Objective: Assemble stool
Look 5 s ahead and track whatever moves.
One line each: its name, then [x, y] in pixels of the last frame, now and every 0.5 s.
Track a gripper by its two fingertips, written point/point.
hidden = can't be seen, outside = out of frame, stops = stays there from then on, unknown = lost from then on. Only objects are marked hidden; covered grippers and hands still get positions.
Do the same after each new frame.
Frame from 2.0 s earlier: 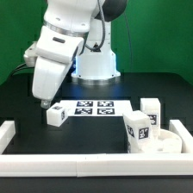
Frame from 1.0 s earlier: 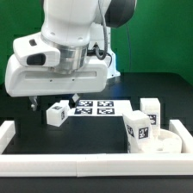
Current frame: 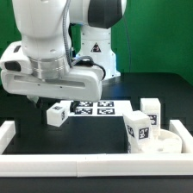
white stool leg: [58, 113] [58, 113] [58, 113] [58, 113] [60, 107] [64, 92] [80, 80] [109, 71] [133, 70] [146, 70] [164, 76]
gripper: [41, 106]/[70, 109] [41, 107]/[67, 111] [41, 109]/[67, 112] [45, 110]/[70, 113] [50, 111]/[64, 114] [57, 84]/[72, 85] [59, 87]/[75, 88] [111, 59]/[129, 60] [119, 61]/[137, 62] [140, 61]/[157, 63] [156, 66]/[173, 67]

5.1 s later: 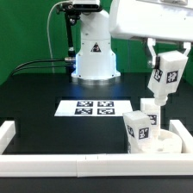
white stool leg: [167, 77] [172, 82] [174, 89] [177, 98] [179, 106] [179, 114] [179, 119] [178, 123] [178, 125] [180, 126] [180, 126]
white stool leg: [138, 131] [138, 131] [138, 131] [138, 131] [138, 131] [138, 131] [139, 131] [140, 131] [142, 132] [143, 132] [143, 132]
gripper: [157, 67]/[174, 68] [161, 71]/[177, 72] [165, 78]/[180, 79] [179, 89]/[191, 90] [171, 92]/[185, 93] [174, 104]/[187, 104] [171, 108]/[184, 108] [170, 112]/[183, 113] [171, 117]/[185, 117] [165, 115]/[190, 115] [177, 93]/outside

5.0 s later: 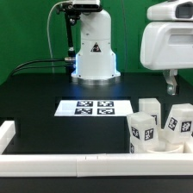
white stool leg: [180, 126] [180, 126] [180, 126] [180, 126] [180, 126] [181, 127] [178, 128] [176, 128] [174, 127] [169, 126] [169, 126]
white stool leg: [143, 132] [143, 132] [143, 132] [143, 132] [143, 132] [143, 132] [139, 129] [137, 127] [136, 125] [135, 123] [136, 125]
white stool leg: [150, 119] [150, 119] [150, 119] [150, 119] [150, 119] [153, 119] [157, 118] [158, 118] [158, 117] [160, 116] [157, 116]
round white stool seat: [157, 145] [157, 145] [157, 145] [157, 145] [157, 145] [158, 145] [156, 144] [156, 143] stops
gripper: [177, 93]/outside [178, 95]/outside [184, 99]/outside outside/[185, 101] outside/[172, 108] [186, 116]/[176, 111] [178, 116]/[179, 112] [172, 114]/[183, 113] [165, 110]/[183, 112] [164, 110]/[183, 115] [168, 110]/[180, 118]

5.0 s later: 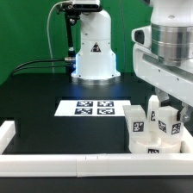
white stool leg: [169, 126] [171, 130] [170, 129] [171, 129] [171, 128] [171, 128] [171, 128] [171, 128] [173, 128] [175, 128] [176, 127]
white stool leg: [136, 125] [139, 130] [140, 131] stops
white stool leg: [157, 116] [157, 118] [156, 119] [156, 119] [156, 119] [156, 119] [156, 119] [156, 119] [156, 119] [155, 119] [154, 119]
gripper: [168, 110]/[180, 118] [173, 113]/[178, 121] [176, 114]/[175, 121] [175, 102]/[191, 113] [169, 102]/outside [170, 107]/outside [166, 109]/outside [162, 118]/[191, 113] [166, 120]/[183, 117] [168, 116]/[187, 117] [169, 116]/[187, 119]

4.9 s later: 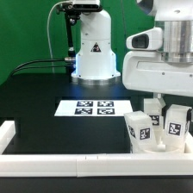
white stool leg: [141, 131] [138, 131] [139, 132] [141, 132] [139, 131] [139, 131] [139, 131] [139, 131] [139, 131] [139, 131] [139, 127]
white stool leg: [154, 119] [153, 118] [153, 118] [153, 118] [154, 119] [154, 119] [154, 119] [154, 119] [154, 119] [155, 119] [160, 117]
gripper: [168, 116]/[187, 119] [171, 114]/[181, 120] [177, 114]/[179, 121] [182, 115]/[179, 122] [183, 100]/outside [177, 101]/outside [173, 104]/outside [171, 109]/outside [170, 112]/outside [173, 124]/[188, 113] [173, 123]/[184, 117]

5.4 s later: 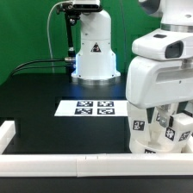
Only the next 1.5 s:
white stool leg: [176, 131] [165, 133] [155, 132] [158, 134]
white stool leg: [138, 124] [141, 115] [143, 114] [135, 122]
white stool leg: [164, 116] [173, 117] [178, 123] [175, 123]
gripper: [169, 124]/[183, 121] [155, 123]/[175, 126] [148, 120]/[167, 126] [131, 100]/[168, 107]

